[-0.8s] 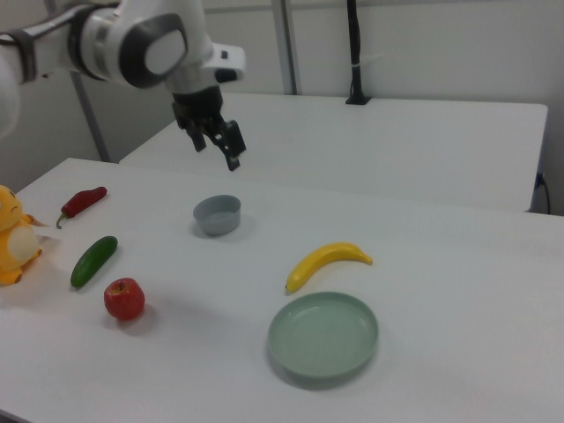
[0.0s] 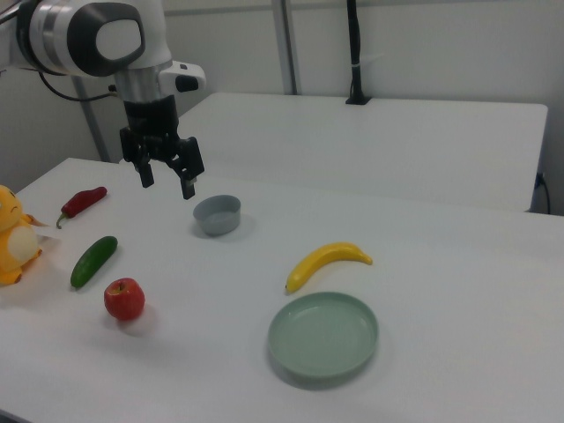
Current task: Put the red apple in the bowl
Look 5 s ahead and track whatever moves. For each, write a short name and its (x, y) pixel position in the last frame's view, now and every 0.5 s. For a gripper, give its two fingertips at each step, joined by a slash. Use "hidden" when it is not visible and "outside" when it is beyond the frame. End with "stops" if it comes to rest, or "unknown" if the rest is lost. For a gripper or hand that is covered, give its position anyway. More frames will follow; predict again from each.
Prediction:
red apple: (124, 299) (124, 299) (124, 299) (124, 299) (124, 299) (124, 299) (124, 299) (124, 299) (139, 271) (164, 233) (186, 210)
gripper: (188, 197)/(150, 187) (183, 194)/(143, 187) (167, 217)/(127, 212) (158, 227)/(121, 221) (138, 264)/(101, 260) (145, 278)/(109, 274) (140, 288)/(105, 284) (135, 295)/(109, 295) (146, 273)/(120, 273) (177, 223)/(154, 220) (195, 208)/(177, 200)

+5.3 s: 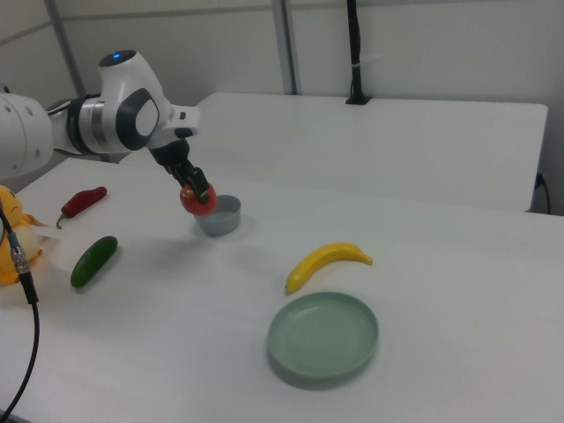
red apple: (198, 197) (203, 198) (208, 199) (213, 199) (214, 204) (214, 209) stops
gripper: (204, 200)/(188, 189) (209, 200)/(197, 186) (214, 208)/(205, 192) (215, 206)/(207, 189) (211, 205)/(200, 183) (201, 206)/(184, 191) (177, 207)/(148, 201) (170, 210)/(138, 205) (168, 207)/(137, 194) (172, 211)/(142, 197) (171, 212)/(140, 200)

